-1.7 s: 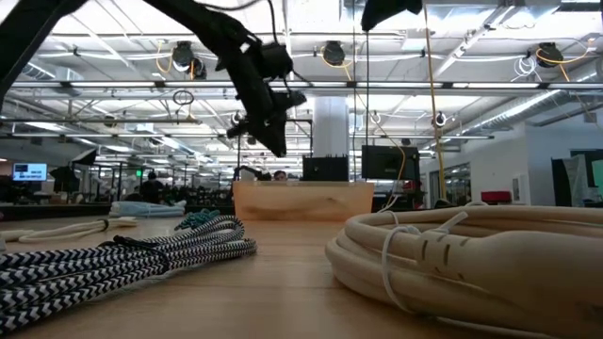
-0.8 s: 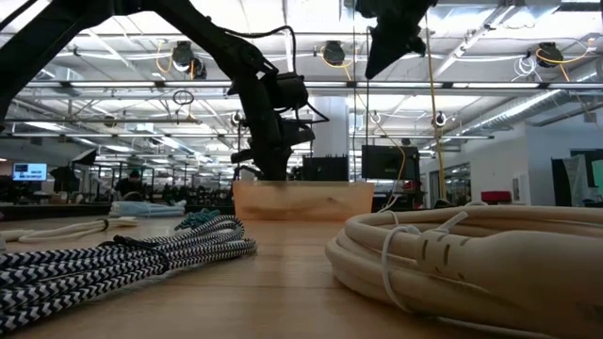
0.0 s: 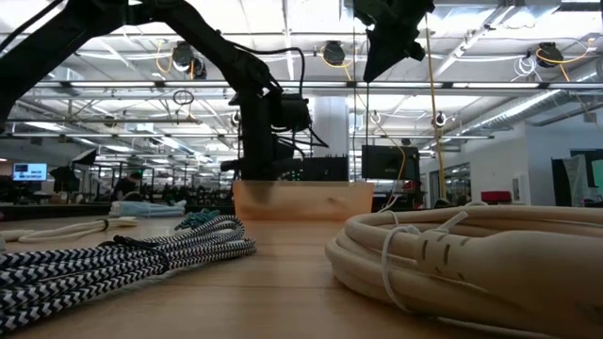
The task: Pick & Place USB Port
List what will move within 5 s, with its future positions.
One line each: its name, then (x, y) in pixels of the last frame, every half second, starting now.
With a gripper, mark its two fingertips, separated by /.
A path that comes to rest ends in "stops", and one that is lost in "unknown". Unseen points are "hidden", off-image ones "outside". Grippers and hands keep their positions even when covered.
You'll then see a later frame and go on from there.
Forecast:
translucent orange bin: (303, 201) (301, 201) (300, 201) (300, 201) (300, 201) (300, 201) (298, 201) (283, 201) (280, 201) (281, 201) (289, 201)
robot's left gripper: (260, 209)/(260, 209) (258, 208)/(258, 208) (264, 190)/(264, 190) (270, 189)/(270, 189) (268, 189)/(268, 189) (272, 194)/(272, 194) (267, 212)/(267, 212) (244, 214)/(244, 214) (267, 187)/(267, 187) (241, 165)/(241, 165) (210, 168)/(210, 168)
robot's right gripper: (366, 82)/(366, 82) (365, 83)/(365, 83) (360, 140)/(360, 140) (348, 173)/(348, 173) (352, 184)/(352, 184) (354, 184)/(354, 184) (357, 186)/(357, 186) (363, 190)/(363, 190) (360, 163)/(360, 163) (355, 101)/(355, 101) (384, 72)/(384, 72)

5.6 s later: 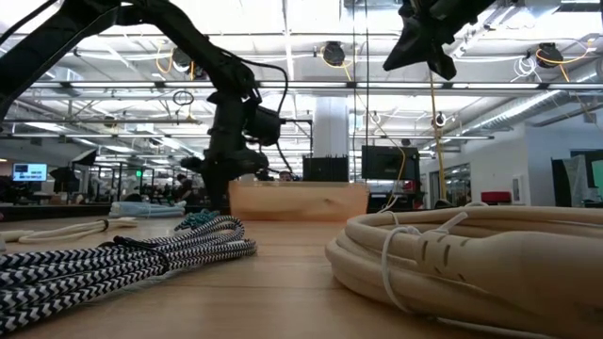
robot's left gripper: (212, 205)/(212, 205) (228, 200)/(228, 200) (245, 146)/(245, 146) (283, 167)/(283, 167) (288, 197)/(288, 197) (288, 197)/(288, 197) (294, 194)/(294, 194) (305, 186)/(305, 186) (279, 119)/(279, 119) (200, 120)/(200, 120) (152, 141)/(152, 141)
robot's right gripper: (384, 69)/(384, 69) (384, 66)/(384, 66) (384, 65)/(384, 65) (381, 63)/(381, 63) (381, 61)/(381, 61) (381, 60)/(381, 60) (381, 60)/(381, 60) (381, 60)/(381, 60) (381, 60)/(381, 60) (383, 64)/(383, 64) (407, 86)/(407, 86)

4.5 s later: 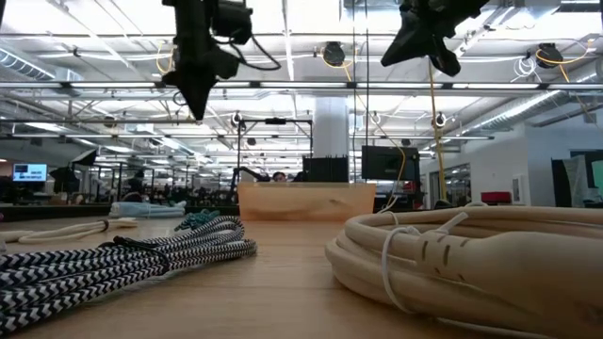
robot's left gripper: (200, 120)/(200, 120) (152, 141)/(152, 141) (145, 136)/(145, 136) (124, 120)/(124, 120) (123, 90)/(123, 90) (118, 55)/(119, 55) (15, 97)/(15, 97) outside outside outside outside
robot's right gripper: (383, 64)/(383, 64) (407, 86)/(407, 86) (438, 100)/(438, 100) (479, 89)/(479, 89) (484, 96)/(484, 96) (518, 95)/(518, 95) (486, 109)/(486, 109) (422, 78)/(422, 78) stops

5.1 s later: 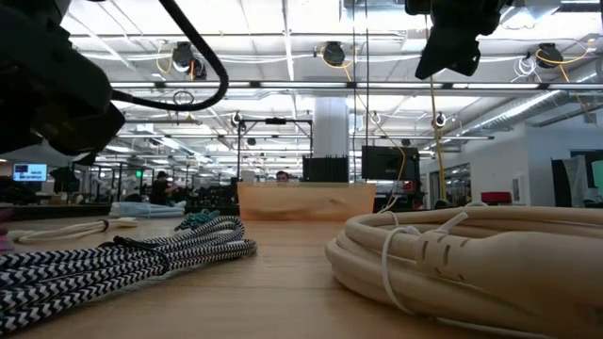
pink coiled cable: (3, 234) (43, 159) (143, 47) hidden hidden hidden hidden hidden hidden (580, 38) hidden
robot's left gripper: outside outside (217, 25)/(219, 22) outside outside outside outside outside outside outside outside
robot's right gripper: (420, 78)/(420, 78) (410, 38)/(410, 38) outside outside outside outside outside outside outside outside outside

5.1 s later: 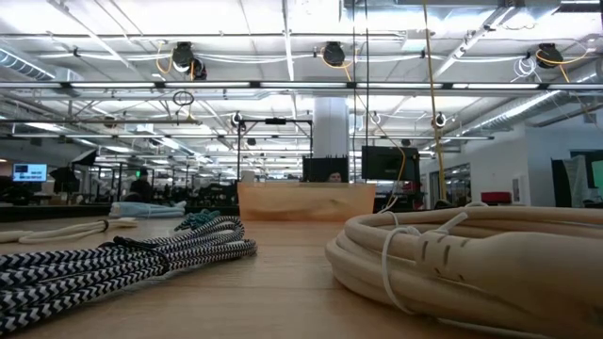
robot's right gripper: outside outside outside outside outside outside outside outside outside outside/(446, 4) outside

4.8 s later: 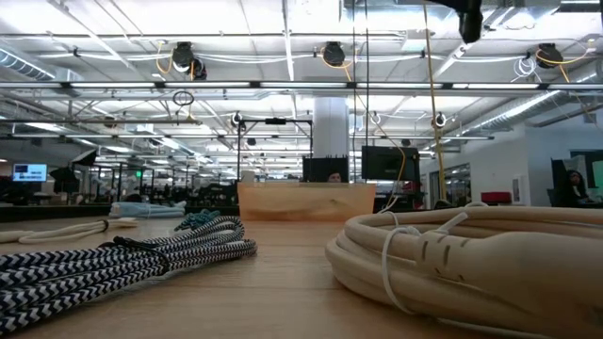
robot's left gripper: outside outside (271, 23)/(285, 3) (273, 31)/(287, 12) (273, 32)/(287, 13) (274, 31)/(287, 12) (275, 28)/(289, 8) (277, 26)/(290, 5) (278, 23)/(291, 2) stops
robot's right gripper: outside outside/(385, 18) (374, 42)/(373, 63) (389, 62)/(386, 81) (503, 161)/(502, 168) (575, 171)/(571, 173) (575, 189)/(573, 189) (583, 203)/(581, 201) (593, 216)/(590, 210) (580, 227)/(580, 221) (576, 235)/(577, 234)

